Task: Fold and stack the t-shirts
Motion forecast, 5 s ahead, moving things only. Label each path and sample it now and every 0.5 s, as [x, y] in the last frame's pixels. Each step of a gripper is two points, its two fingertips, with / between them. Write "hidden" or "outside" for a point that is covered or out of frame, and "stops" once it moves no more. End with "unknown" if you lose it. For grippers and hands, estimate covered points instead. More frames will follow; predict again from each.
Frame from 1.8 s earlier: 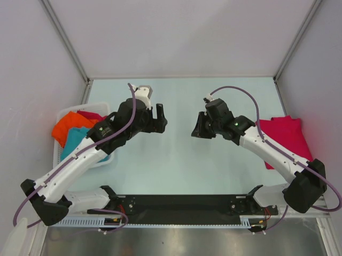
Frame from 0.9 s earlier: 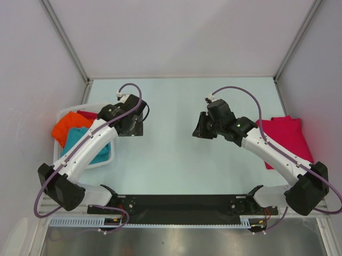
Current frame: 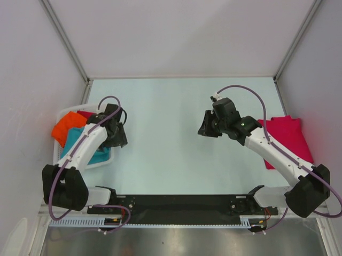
white plastic basket: [84, 137] [85, 136] [97, 134] [113, 133] [107, 136] [97, 139] [94, 142] [96, 143] [97, 144] [97, 145] [88, 153]
teal t-shirt: [85, 146] [87, 146] [96, 143] [119, 141] [116, 143] [104, 146] [99, 151] [99, 151] [99, 150] [96, 149] [89, 160]
orange t-shirt: [72, 127] [72, 128] [90, 121] [119, 114] [117, 115] [106, 116] [95, 120] [93, 121] [93, 121] [92, 122] [80, 133]
crumpled dark red t-shirt: [92, 121] [92, 121] hidden hidden hidden hidden [110, 127] [111, 126] [112, 125] [111, 125] [98, 131]
robot's left gripper: [104, 151]/[120, 146] [115, 149]/[115, 149] [127, 152]/[127, 152] [137, 164]/[137, 164] [126, 159]/[126, 159] [118, 156]/[118, 156] [117, 156]/[118, 155] [110, 165]/[123, 158] [116, 159]/[130, 154] [116, 168]/[130, 165] [118, 172]/[119, 172]
robot's right gripper: [199, 132]/[200, 132] [202, 131]/[204, 131] [203, 130]/[205, 131] [204, 129]/[206, 130] [206, 129]/[208, 129] [206, 130]/[208, 130] [205, 132]/[207, 132] stops

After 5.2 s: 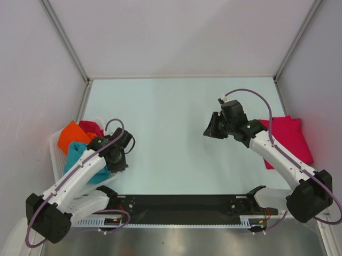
white plastic basket: [84, 156] [94, 145] [92, 135] [89, 134] [86, 139] [85, 143] [88, 140] [100, 115] [108, 97] [104, 96] [95, 100]
teal t-shirt: [87, 164] [100, 151] [98, 141] [95, 141] [92, 146] [91, 152] [96, 148] [108, 122] [115, 102] [108, 102] [99, 108]
orange t-shirt: [75, 137] [83, 128] [78, 120] [77, 118] [79, 120] [77, 124] [74, 125] [83, 108] [93, 89] [93, 82] [90, 86]
crumpled dark red t-shirt: [92, 133] [98, 122] [93, 114] [93, 114] [96, 121] [95, 125] [91, 120] [97, 100] [107, 82] [108, 82] [107, 89]
robot's left gripper: [119, 171]/[120, 171] [132, 154]/[134, 154] [133, 141]/[136, 140] [122, 136]/[125, 134] [117, 149]/[120, 146] [114, 160]/[117, 157] [121, 143]/[124, 141] [135, 112]/[138, 110] [141, 96]/[143, 95] [131, 104]/[133, 103] [119, 116]/[120, 114]
robot's right gripper: [204, 134]/[206, 134] [205, 133]/[206, 133] [211, 130]/[212, 131] [212, 130]/[213, 130] [212, 129]/[213, 130] [213, 127]/[214, 128] [213, 127]/[214, 127] [215, 125]/[216, 126] [217, 123]/[218, 124] [217, 124]/[218, 124] [215, 126]/[216, 126]

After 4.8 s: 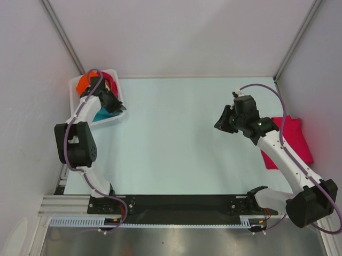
white plastic basket: [97, 99] [92, 102] [89, 104] [88, 104] [85, 104] [83, 105] [83, 105] [85, 105] stops
teal t-shirt: [100, 108] [96, 110] [92, 110] [90, 109] [87, 109] [85, 109] [85, 109] [86, 110] stops
crumpled dark red t-shirt: [107, 88] [106, 92] [105, 94] [104, 94] [102, 94] [100, 94] [100, 94] [102, 95] stops
robot's left gripper: [123, 112]/[124, 110] [114, 119]/[116, 117] [104, 125]/[113, 117] [108, 112]/[120, 106] [118, 121]/[129, 116] [114, 121]/[124, 115] [113, 122]/[123, 116] [112, 117]/[123, 111] [108, 97]/[121, 92] [86, 104]/[99, 98] [81, 112]/[93, 105]

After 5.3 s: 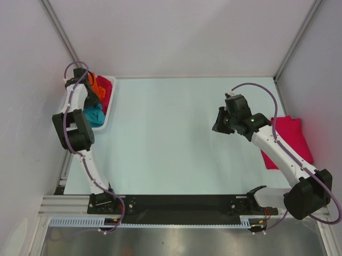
teal t-shirt: [89, 112] [91, 109] [99, 100] [131, 94] [168, 115] [153, 127] [149, 130] [144, 131] [139, 134] stops
robot's left gripper: [84, 114]/[94, 107] [93, 109]/[93, 109] [91, 84]/[91, 84] [144, 80]/[144, 80] [159, 95]/[159, 95] [149, 119]/[159, 117] [143, 118]/[159, 116] [114, 129]/[129, 120] [131, 119]/[145, 112] [147, 120]/[147, 120] [147, 121]/[151, 120]
robot's right gripper: [213, 128]/[214, 129] [213, 128]/[214, 129] [213, 129]/[214, 129] [211, 130]/[212, 130] [208, 131]/[209, 131] [208, 133]/[209, 133] [208, 134]/[209, 134] [208, 136]/[209, 136] stops

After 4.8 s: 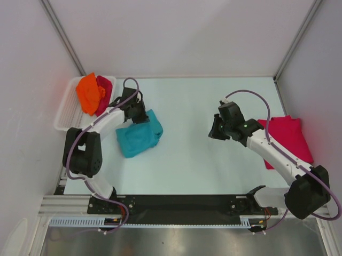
robot's left gripper: [149, 121]/[149, 121] [144, 126]/[153, 124] [147, 130]/[147, 130] [137, 129]/[137, 129] [124, 158]/[124, 158] [123, 162]/[123, 162] stops
robot's right gripper: [210, 135]/[210, 135] [211, 137]/[211, 137] [211, 137]/[212, 137] [206, 138]/[207, 138] [184, 122]/[185, 123] [163, 122]/[165, 122] [158, 128]/[160, 128] [164, 132]/[166, 132] [163, 132]/[166, 132] [162, 131]/[165, 132] [159, 128]/[162, 128]

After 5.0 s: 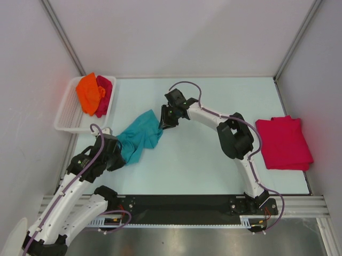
teal t-shirt: [137, 138] [137, 138] [138, 138] [139, 137] [171, 124] [179, 118] [201, 110] [204, 108] [195, 112] [189, 114] [188, 113]
robot's left gripper: [124, 162]/[124, 162] [124, 162]/[124, 162] [124, 162]/[124, 162] [124, 162]/[124, 162] [127, 155]/[127, 155] [121, 147]/[121, 147] [113, 149]/[127, 145] [113, 150]/[127, 145] [125, 145]/[139, 141] [150, 136]/[162, 135] [172, 143]/[181, 149]
robot's right gripper: [160, 128]/[162, 129] [155, 125]/[158, 125] [154, 130]/[156, 130] [162, 129]/[162, 129] [192, 83]/[192, 83] [209, 66]/[209, 66] [214, 53]/[214, 53] [199, 53]/[199, 53] [161, 87]/[161, 87] [156, 91]/[156, 91] [172, 86]/[172, 86]

